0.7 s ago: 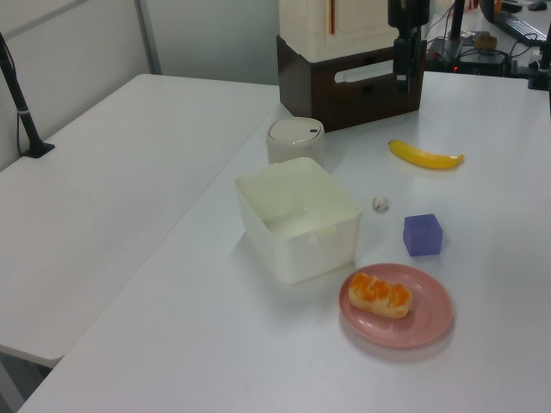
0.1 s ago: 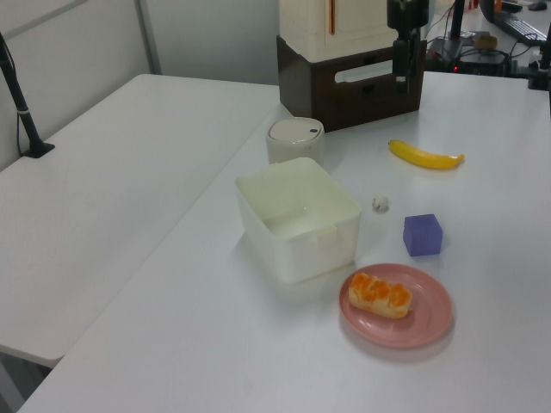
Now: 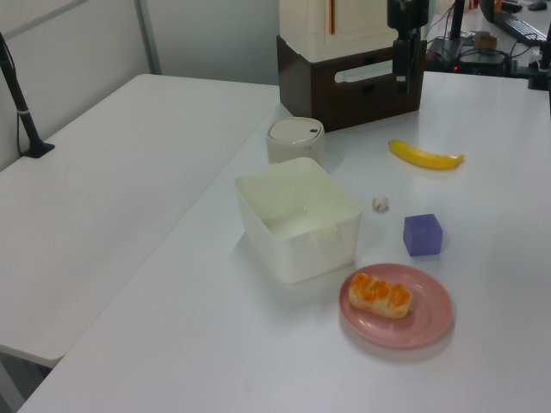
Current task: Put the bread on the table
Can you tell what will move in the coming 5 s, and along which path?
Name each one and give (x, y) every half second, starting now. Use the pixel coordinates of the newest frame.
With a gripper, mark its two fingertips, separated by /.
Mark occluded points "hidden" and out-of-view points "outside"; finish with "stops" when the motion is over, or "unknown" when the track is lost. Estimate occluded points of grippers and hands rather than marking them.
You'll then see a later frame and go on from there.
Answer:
orange-topped bread roll: (380, 296) (380, 296) (380, 296) (380, 296) (380, 296) (380, 296) (380, 296) (380, 296) (379, 293) (388, 264) (393, 201)
gripper: (411, 75)/(402, 92) (410, 76)/(402, 92) (409, 77)/(400, 94) (408, 78)/(400, 95) (402, 91)/(395, 108) (402, 124)/(397, 145) (399, 202)/(393, 231) (396, 262)/(388, 295) (390, 289)/(383, 316) (393, 270)/(392, 285) (401, 199)/(401, 214)

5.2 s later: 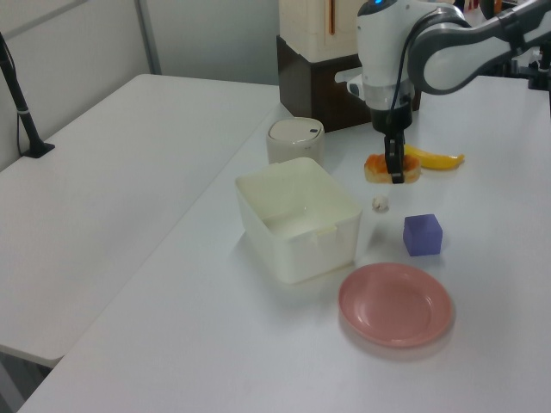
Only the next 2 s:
orange-topped bread roll: (393, 169) (404, 210) stops
small white crumpled paper ball: (381, 204) (367, 192) (357, 184) stops
gripper: (399, 170)/(398, 183) (397, 160)/(393, 184) (396, 127)/(387, 150) (402, 89)/(389, 107) (402, 88)/(388, 106)

